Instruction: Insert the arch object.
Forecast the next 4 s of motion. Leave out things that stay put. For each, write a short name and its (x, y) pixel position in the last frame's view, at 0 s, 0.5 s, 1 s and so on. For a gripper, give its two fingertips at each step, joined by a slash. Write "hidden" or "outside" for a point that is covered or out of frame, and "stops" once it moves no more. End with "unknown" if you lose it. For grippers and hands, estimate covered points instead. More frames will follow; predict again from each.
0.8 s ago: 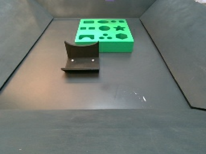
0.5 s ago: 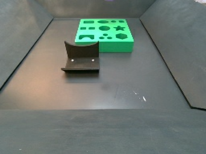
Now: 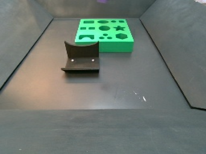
purple arch piece: (102, 1) (96, 2) (93, 6) (91, 9) (89, 13) (88, 15) (86, 18) (84, 19) (85, 24)
robot gripper: outside outside outside outside outside outside (85, 9)/(86, 7) (83, 13)/(84, 11) (85, 22)/(85, 20)

